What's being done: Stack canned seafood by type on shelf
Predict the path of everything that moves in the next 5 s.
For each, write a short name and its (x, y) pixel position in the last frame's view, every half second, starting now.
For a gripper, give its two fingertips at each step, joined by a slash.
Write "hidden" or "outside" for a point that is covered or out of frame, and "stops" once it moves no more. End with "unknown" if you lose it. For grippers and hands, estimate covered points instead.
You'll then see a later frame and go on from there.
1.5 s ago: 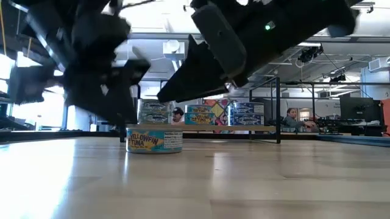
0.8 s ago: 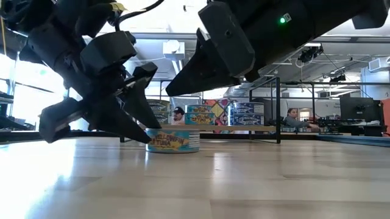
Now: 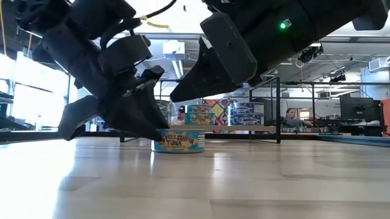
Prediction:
teal yellowfin tuna can: (178, 141) (172, 128) (166, 116) (160, 104) (171, 116) (183, 83) (200, 100) (200, 103) (200, 105) stops
robot's left gripper: (165, 136)/(158, 143) (155, 121)/(155, 121) (156, 81)/(156, 81) (156, 80)/(156, 80) (142, 84)/(140, 84) (109, 103)/(108, 103) (95, 101)/(94, 101) (97, 100)/(95, 100) (97, 100)/(96, 99) (100, 99)/(99, 99) (120, 114)/(120, 114)
robot's right gripper: (173, 97)/(188, 94) (205, 152)/(204, 132) (171, 93)/(172, 65) (166, 111)/(165, 85) (170, 110)/(172, 101) (183, 84)/(183, 75) (197, 107)/(197, 100) (198, 112)/(198, 99) (200, 102)/(200, 89) (204, 98)/(202, 85) (234, 119)/(234, 111)

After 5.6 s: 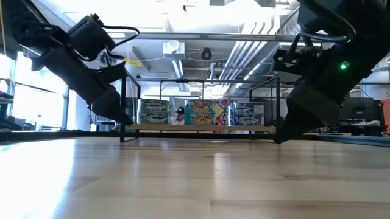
robot's left gripper: (130, 123)/(130, 123) (131, 123)/(131, 123) (124, 132)/(124, 132) (107, 132)/(107, 132) (135, 72)/(135, 72) (132, 63)/(132, 63) (111, 52)/(111, 52) (91, 45)/(91, 45) stops
robot's right gripper: (275, 140)/(280, 133) (271, 137)/(277, 129) (299, 144)/(302, 133) (299, 146)/(304, 148) (291, 53)/(284, 60) (315, 65)/(313, 66) (323, 64)/(322, 65) (316, 65)/(315, 66) (312, 63)/(312, 63) (331, 53)/(330, 53) (369, 30)/(366, 31)

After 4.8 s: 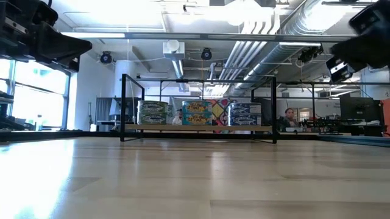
robot's left gripper: (91, 46)/(91, 46) (90, 44)/(90, 44) (90, 44)/(90, 44) (87, 42)/(86, 42) (87, 42)/(87, 42) (80, 37)/(80, 37) (85, 41)/(85, 41) (93, 46)/(93, 46) stops
robot's right gripper: (331, 51)/(330, 52) (341, 41)/(339, 41) (328, 46)/(327, 47) (330, 46)/(328, 47) (326, 48)/(325, 49) stops

